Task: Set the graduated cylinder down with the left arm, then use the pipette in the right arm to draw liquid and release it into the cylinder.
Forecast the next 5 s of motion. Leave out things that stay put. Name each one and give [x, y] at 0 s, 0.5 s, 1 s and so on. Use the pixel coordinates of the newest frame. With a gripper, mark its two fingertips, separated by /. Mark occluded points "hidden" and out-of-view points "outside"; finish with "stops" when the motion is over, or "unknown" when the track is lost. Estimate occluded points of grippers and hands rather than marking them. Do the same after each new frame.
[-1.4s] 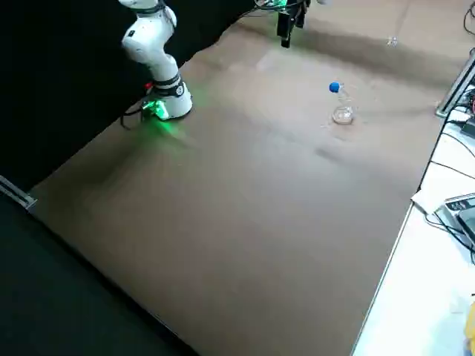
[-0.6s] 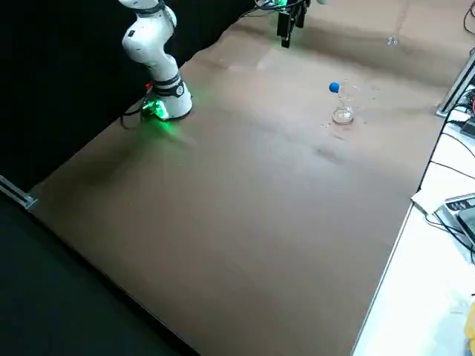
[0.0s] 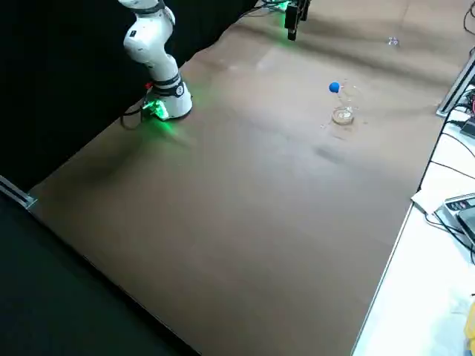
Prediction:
left gripper: [292, 39]/[304, 19] [290, 43]/[302, 24] [288, 47]/[301, 29] [286, 48]/[299, 30] [292, 50]/[304, 32] [309, 56]/[318, 38] [320, 64]/[327, 47] [321, 77]/[329, 59] [322, 89]/[331, 71] [323, 97]/[332, 79] [324, 98]/[333, 81]
right gripper: outside outside outside outside [397, 15]/[416, 22] [394, 21]/[413, 28] [393, 25]/[411, 31] [394, 27]/[409, 31] stops

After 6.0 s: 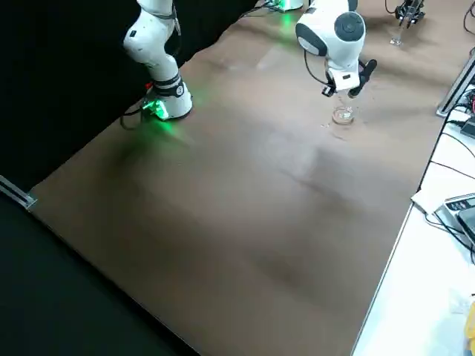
glass pipette with blue bulb: [341, 99] [341, 99] [341, 99] [341, 99] [341, 98] [341, 97] [341, 95] [341, 92] [341, 85] [340, 77] [341, 71]
clear graduated cylinder: [403, 20] [403, 20] [402, 20] [384, 39] [372, 51] [365, 57] [363, 58] stops
left gripper: [328, 94]/[333, 85] [328, 94]/[333, 86] [329, 93]/[333, 86] [329, 93]/[334, 86] [329, 93]/[334, 86] [330, 91]/[334, 85] [331, 90]/[335, 83] [331, 86]/[336, 79] [332, 76]/[337, 70] [334, 67]/[338, 61] [334, 60]/[339, 54]
right gripper: [399, 26]/[407, 28] [398, 25]/[407, 27] [397, 24]/[406, 26] [379, 42]/[387, 44] [366, 54]/[375, 57] [360, 61]/[368, 63] [358, 62]/[366, 64] [357, 63]/[367, 65] [357, 62]/[371, 66] [357, 60]/[375, 66] [374, 45]/[393, 53]

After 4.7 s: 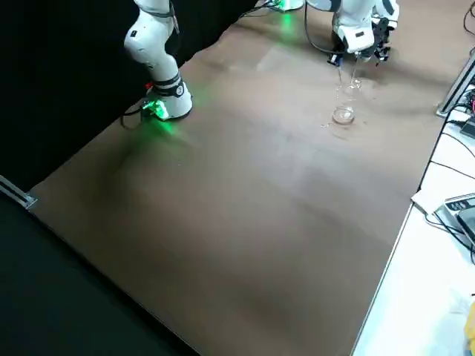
glass pipette with blue bulb: [340, 75] [342, 69] [343, 61] [344, 52] [344, 43] [343, 35] [347, 26] [351, 17] [355, 11] [360, 7] [364, 3]
left gripper: [334, 64]/[338, 58] [335, 58]/[339, 52] [335, 50]/[340, 44] [336, 41]/[340, 35] [336, 32]/[340, 26] [336, 24]/[340, 18] [339, 17]/[343, 11] [342, 9]/[347, 4] [346, 4]/[351, 0] [349, 1]/[353, 0] outside
right gripper: [357, 60]/[376, 66] [382, 38]/[401, 47] outside outside outside outside outside outside outside outside outside

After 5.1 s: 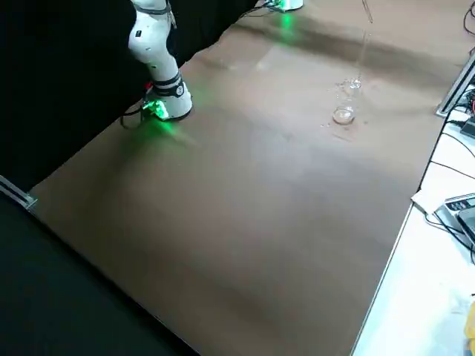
glass pipette with blue bulb: [364, 2] [365, 6] [365, 11] [365, 14] [364, 14] stops

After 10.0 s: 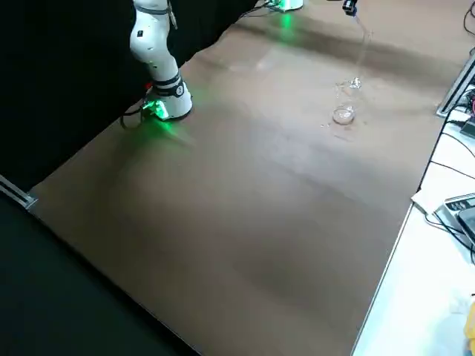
glass pipette with blue bulb: [359, 22] [358, 22] [357, 22] [357, 31] [356, 39] [347, 59] [340, 79] [339, 91] [342, 98] stops
left gripper: [350, 15]/[353, 12] [349, 16]/[351, 13] [347, 17]/[350, 13] [346, 26]/[349, 21] [345, 34]/[349, 29] [337, 51]/[342, 46] [331, 69]/[335, 64] [331, 80]/[335, 75] [335, 87]/[338, 81] [334, 89]/[338, 83] [332, 90]/[337, 84]

